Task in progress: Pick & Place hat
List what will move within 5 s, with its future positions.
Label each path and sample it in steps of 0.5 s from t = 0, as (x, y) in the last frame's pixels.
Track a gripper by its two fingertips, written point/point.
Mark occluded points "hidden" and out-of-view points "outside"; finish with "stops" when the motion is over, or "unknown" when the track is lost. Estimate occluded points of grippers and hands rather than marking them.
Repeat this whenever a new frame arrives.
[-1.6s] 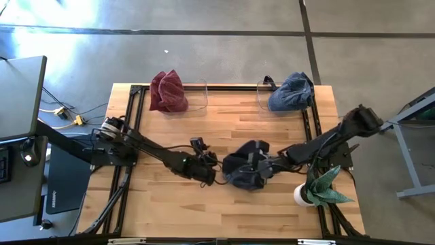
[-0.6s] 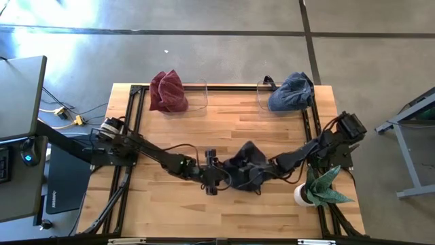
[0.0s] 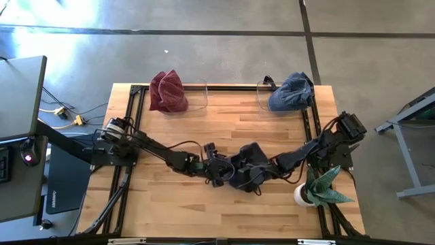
dark blue baseball cap: (248, 167) (245, 164) (243, 161) (243, 160) (243, 160) (241, 161) (238, 158) (234, 156) (230, 154) (230, 156) (233, 161)
robot's left gripper: (226, 157)/(229, 167) (226, 155)/(229, 165) (224, 154)/(226, 160) (220, 147)/(221, 150) (219, 150)/(219, 151) (225, 162)/(225, 162) (213, 149)/(213, 149) (206, 150)/(206, 151) (202, 144)/(205, 155) (217, 155)/(217, 163) (215, 153)/(216, 159)
robot's right gripper: (231, 168)/(231, 167) (233, 158)/(233, 154) (241, 174)/(240, 167) (236, 174)/(236, 173) (240, 172)/(239, 170) (247, 193)/(243, 185) (246, 181)/(243, 176) (240, 179)/(237, 173) (236, 174)/(235, 172) (233, 177)/(233, 177) (236, 184)/(236, 184)

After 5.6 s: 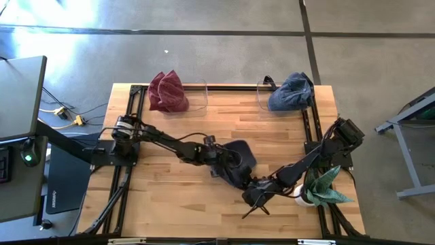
dark blue baseball cap: (235, 163) (237, 160) (238, 157) (238, 157) (238, 158) (240, 158) stops
robot's left gripper: (221, 151)/(222, 156) (222, 154)/(222, 159) (220, 161)/(220, 166) (218, 171)/(217, 176) (220, 173)/(217, 176) (219, 169)/(215, 172) (225, 157)/(220, 164) (222, 170)/(221, 172) (221, 171)/(221, 171) (216, 164)/(216, 165) (227, 184)/(226, 185)
robot's right gripper: (237, 188)/(237, 187) (240, 190)/(240, 190) (251, 177)/(251, 174) (239, 166)/(241, 160) (245, 166)/(247, 161) (246, 170)/(247, 165) (250, 183)/(250, 177) (247, 191)/(245, 183) (238, 187)/(235, 177) (235, 177)/(234, 174) (239, 182)/(239, 181)

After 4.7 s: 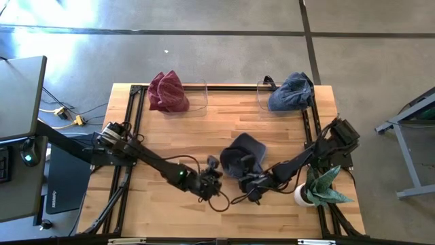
dark blue baseball cap: (243, 156) (243, 157) (243, 159) (241, 163) (238, 168) (238, 169) (239, 165) (236, 158) (258, 131) (280, 93) (278, 89)
robot's left gripper: (221, 172)/(221, 172) (230, 181)/(226, 186) (235, 173)/(232, 184) (234, 193)/(232, 196) (235, 189)/(232, 192) (230, 175)/(225, 187) (221, 153)/(221, 165) (203, 152)/(205, 164) (200, 161)/(202, 174) stops
robot's right gripper: (237, 177)/(237, 177) (239, 181)/(239, 181) (239, 179)/(239, 179) (240, 184)/(240, 183) (243, 190)/(242, 183) (241, 201)/(237, 190) (234, 190)/(233, 186) (236, 180)/(236, 179) (258, 118)/(258, 118) (280, 80)/(280, 80) (272, 81)/(272, 81)

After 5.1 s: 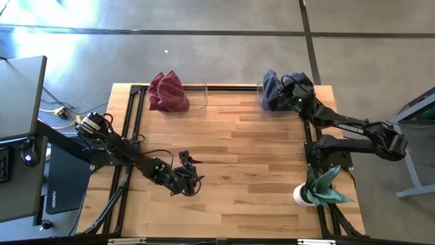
robot's left gripper: (203, 163)/(205, 176) (203, 164)/(205, 176) (203, 163)/(205, 175) (203, 162)/(206, 174) (203, 163)/(206, 176) (203, 163)/(206, 175) (204, 163)/(207, 175) (192, 139)/(194, 142) (172, 128)/(172, 128) (169, 129)/(169, 129) (174, 132)/(174, 132)
robot's right gripper: (275, 81)/(275, 81) (286, 93)/(287, 92) (290, 94)/(296, 91) (263, 87)/(264, 87) (284, 88)/(284, 88) (264, 110)/(265, 109) (261, 151)/(261, 151) (266, 152)/(266, 152) (269, 149)/(269, 149) (269, 149)/(269, 149) (268, 137)/(268, 137)

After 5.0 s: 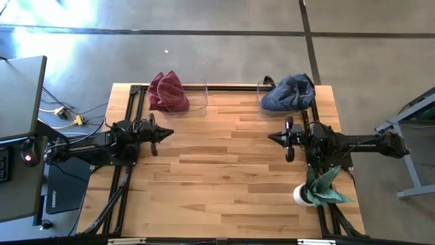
robot's right gripper: (268, 137)/(268, 137) (271, 147)/(271, 147) (275, 149)/(275, 149) (272, 142)/(272, 142) stops

